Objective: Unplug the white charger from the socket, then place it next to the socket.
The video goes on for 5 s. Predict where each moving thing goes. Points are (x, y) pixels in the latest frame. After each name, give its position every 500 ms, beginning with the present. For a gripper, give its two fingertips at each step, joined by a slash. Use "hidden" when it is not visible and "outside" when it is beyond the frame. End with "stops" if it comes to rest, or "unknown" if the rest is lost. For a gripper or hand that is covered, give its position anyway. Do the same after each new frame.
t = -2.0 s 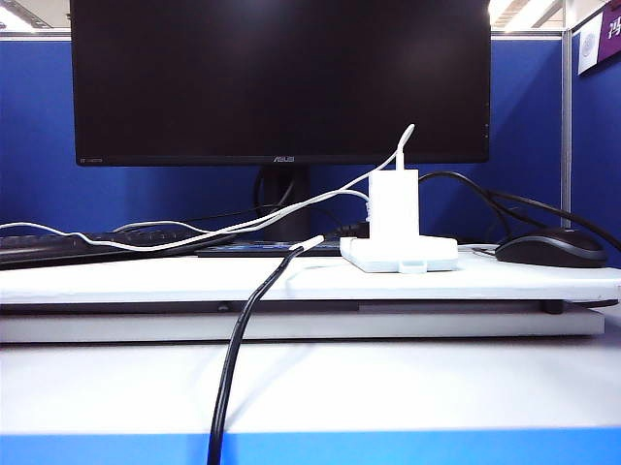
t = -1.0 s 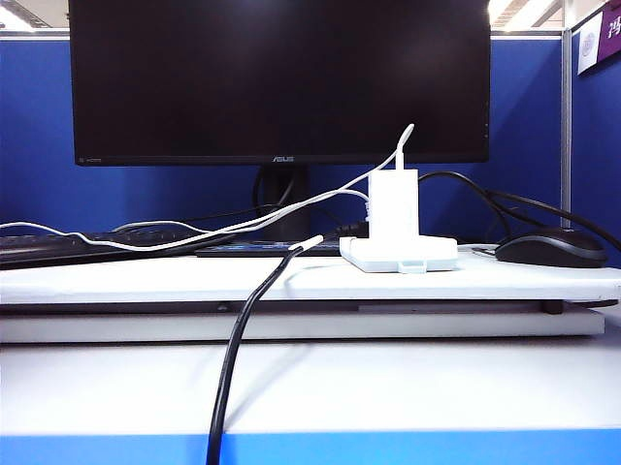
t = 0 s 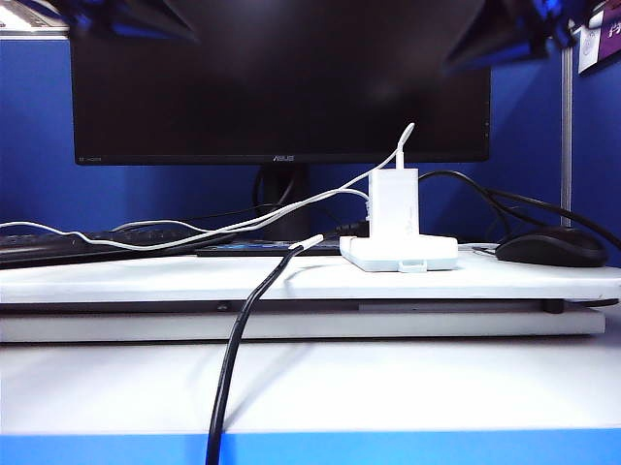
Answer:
white charger: (394, 204) (394, 204) (394, 204) (394, 204) (393, 204) (376, 203) (374, 203) (372, 203) (372, 203) (374, 204) (377, 204)
white power strip: (398, 252) (398, 252) (398, 252) (398, 252) (397, 252) (388, 254) (388, 254) (384, 254) (384, 254) (386, 254) (390, 254)
robot's left gripper: (201, 39)/(201, 39) (245, 71)/(245, 71) (292, 102)/(292, 102) (312, 113)/(312, 113) (313, 117)/(313, 117) (313, 119)/(313, 119) (323, 173)/(323, 173) (346, 199)/(346, 199) (358, 217)/(358, 217) (357, 223)/(357, 223) (372, 241)/(372, 241)
robot's right gripper: (437, 65)/(439, 66) (401, 123)/(433, 147) (381, 159)/(409, 178) (376, 164)/(396, 179) (382, 194)/(397, 208) (366, 199)/(376, 206) (361, 196)/(368, 199) stops

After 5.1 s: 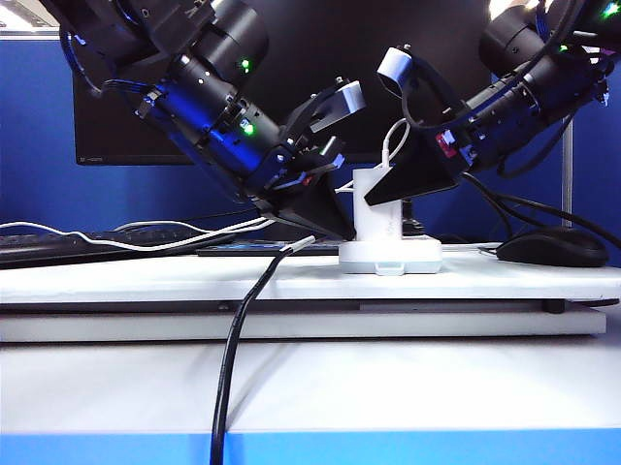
white charger: (377, 204) (377, 204) (376, 203) (376, 202) (374, 201) (374, 199) (375, 198) (376, 197) (376, 194) stops
white power strip: (390, 254) (390, 254) (390, 254) (389, 253) (390, 251) (392, 247) (394, 246) (395, 246) (393, 243) stops
robot's right gripper: (363, 197)/(369, 198) (360, 192)/(366, 195) (358, 192)/(364, 194) (356, 189)/(362, 192) (355, 188)/(361, 190) (353, 183)/(360, 185) (357, 181)/(365, 184) (357, 180)/(365, 184) (354, 175)/(363, 180) (353, 172)/(361, 177) (351, 170)/(359, 174)

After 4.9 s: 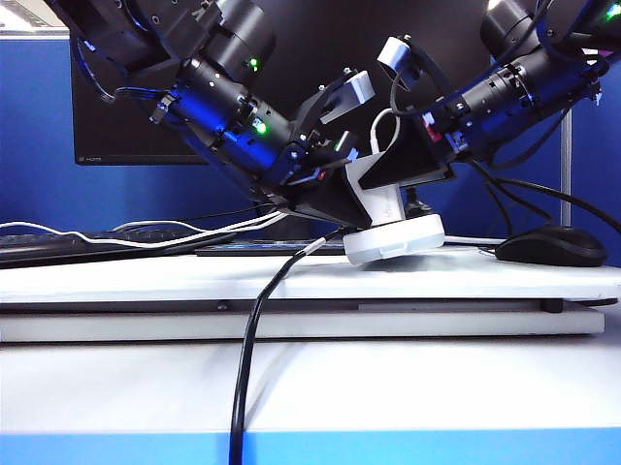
white charger: (375, 190) (374, 193) (371, 197) (369, 198) (371, 198) (371, 194) (364, 167) (371, 128) (399, 107) (434, 91) (401, 90)
white power strip: (394, 239) (393, 242) (389, 246) (384, 249) stops
robot's left gripper: (384, 236)/(384, 236) (383, 240)/(383, 240) (380, 246)/(380, 246) (368, 242)/(368, 242) (372, 246)/(372, 246) (376, 247)/(376, 247) (377, 246)/(377, 246) (346, 200)/(346, 200) (307, 99)/(307, 99) (295, 74)/(295, 74) (295, 74)/(295, 74)
robot's right gripper: (352, 169)/(360, 174) (351, 172)/(359, 176) (352, 180)/(359, 183) (348, 183)/(355, 185) (348, 182)/(355, 184) (343, 171)/(351, 175) (342, 158)/(349, 161) (359, 117)/(366, 121) (387, 90)/(394, 101) (427, 66)/(432, 87) (395, 63)/(402, 87)

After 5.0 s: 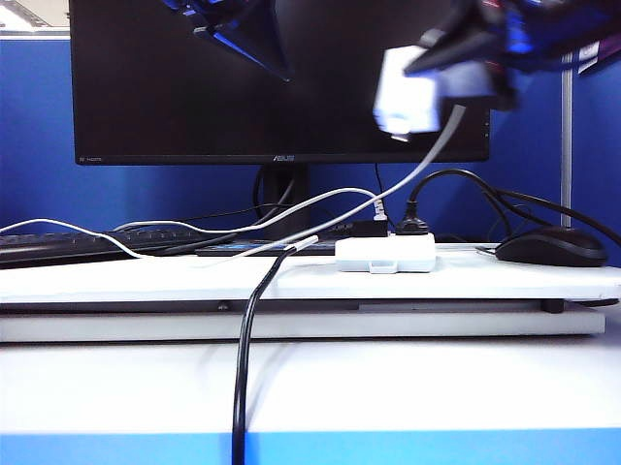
white charger: (408, 91) (322, 83) (359, 107) (413, 127) (463, 163) (487, 209) (457, 219) (463, 214) (466, 216) (463, 226) (473, 235)
robot's left gripper: (295, 74)/(295, 74) (273, 55)/(273, 55) stops
robot's right gripper: (403, 65)/(409, 89) (310, 56)/(319, 82) (348, 80)/(355, 108) (412, 98)/(418, 127) (455, 136)/(465, 165) (476, 190)/(493, 214) (438, 206)/(458, 227) (450, 208)/(473, 225) (446, 203)/(471, 223) (440, 187)/(486, 224) (451, 150)/(498, 186)

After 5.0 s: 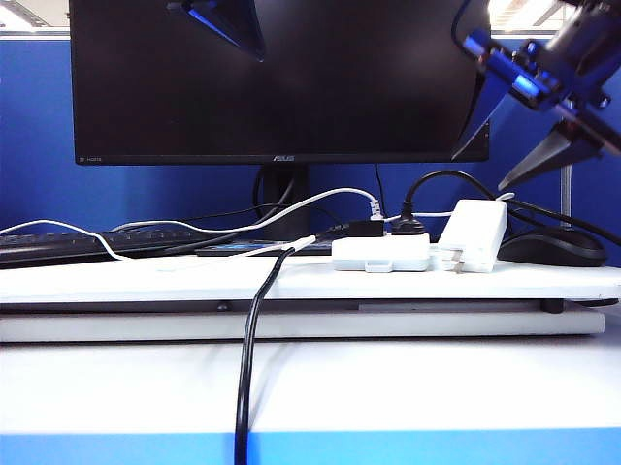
robot's left gripper: (269, 55)/(269, 55) (269, 55)/(269, 55) (269, 55)/(269, 55) (269, 55)/(269, 55) (269, 55)/(269, 55) (269, 1)/(269, 1) outside outside outside (81, 129)/(81, 129) (105, 215)/(105, 215)
robot's right gripper: (451, 151)/(498, 188) (508, 167)/(510, 168) (519, 201)/(521, 202) (473, 205)/(475, 206) (478, 171)/(480, 172) (471, 23)/(473, 24) outside outside outside outside outside

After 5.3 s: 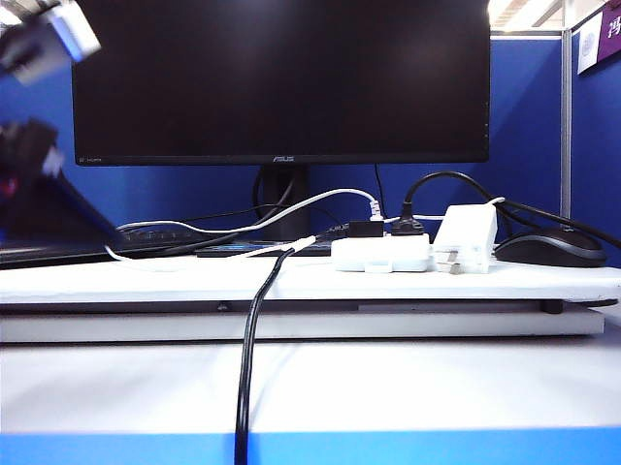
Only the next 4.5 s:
robot's left gripper: (127, 240)/(127, 240) (124, 303)/(124, 303) (117, 252)/(117, 252) (3, 205)/(3, 205) outside outside stops

